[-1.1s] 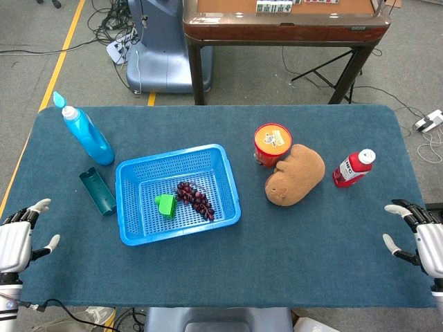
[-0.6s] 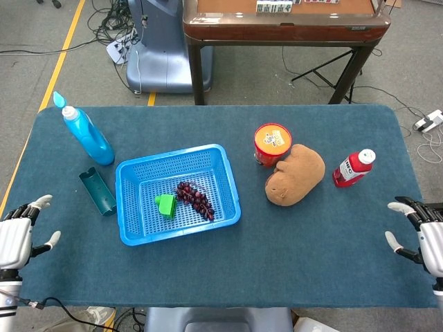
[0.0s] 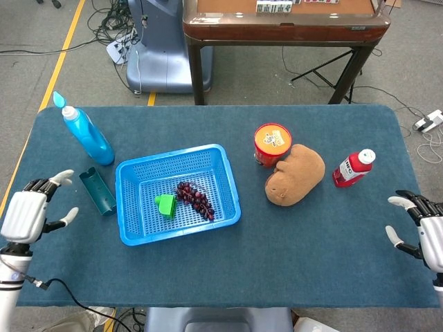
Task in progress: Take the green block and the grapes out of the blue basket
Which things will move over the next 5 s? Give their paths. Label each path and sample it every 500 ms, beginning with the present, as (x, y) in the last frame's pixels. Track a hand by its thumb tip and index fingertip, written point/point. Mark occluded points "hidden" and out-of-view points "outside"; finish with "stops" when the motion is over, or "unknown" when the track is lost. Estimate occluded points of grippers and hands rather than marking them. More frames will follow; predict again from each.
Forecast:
green block: (165, 205) (165, 205) (165, 205) (165, 205) (165, 205) (164, 200) (134, 183) (91, 169) (77, 189) (92, 207) hidden
left robot hand: (77, 209)/(73, 172) (129, 207)/(140, 173) (150, 212)/(167, 180) (155, 219)/(172, 187) (159, 219)/(173, 189) (158, 212)/(168, 185) (130, 196)/(133, 169) (89, 183)/(87, 155) (74, 202)/(75, 171) (95, 212)/(101, 174) (120, 198)/(131, 154)

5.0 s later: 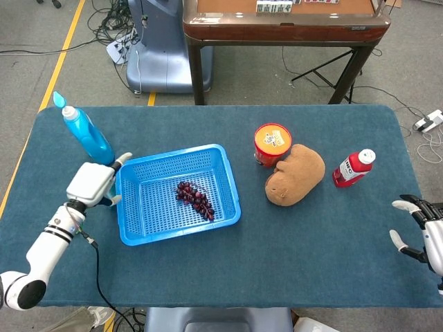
bunch of purple grapes: (195, 199) (195, 199) (195, 199) (195, 199) (196, 200) (193, 204) (184, 206) (157, 189) (114, 176) (101, 178) (108, 181)
left robot hand: (120, 198)/(131, 154) (159, 203)/(178, 169) (171, 208)/(194, 178) (177, 210)/(200, 181) (181, 212)/(201, 183) (180, 212)/(194, 188) (175, 209)/(190, 192) (148, 193)/(162, 173) (106, 185)/(114, 160) (90, 189)/(92, 156) (83, 199)/(77, 155)
right robot hand: (390, 231)/(392, 203) (393, 232)/(395, 204) (394, 231)/(396, 203) (395, 232)/(397, 204) (398, 233)/(400, 205) (399, 233)/(401, 205) (399, 232)/(401, 204) (398, 231)/(401, 203) (397, 230)/(399, 203) (398, 232)/(400, 204) (396, 234)/(397, 207)

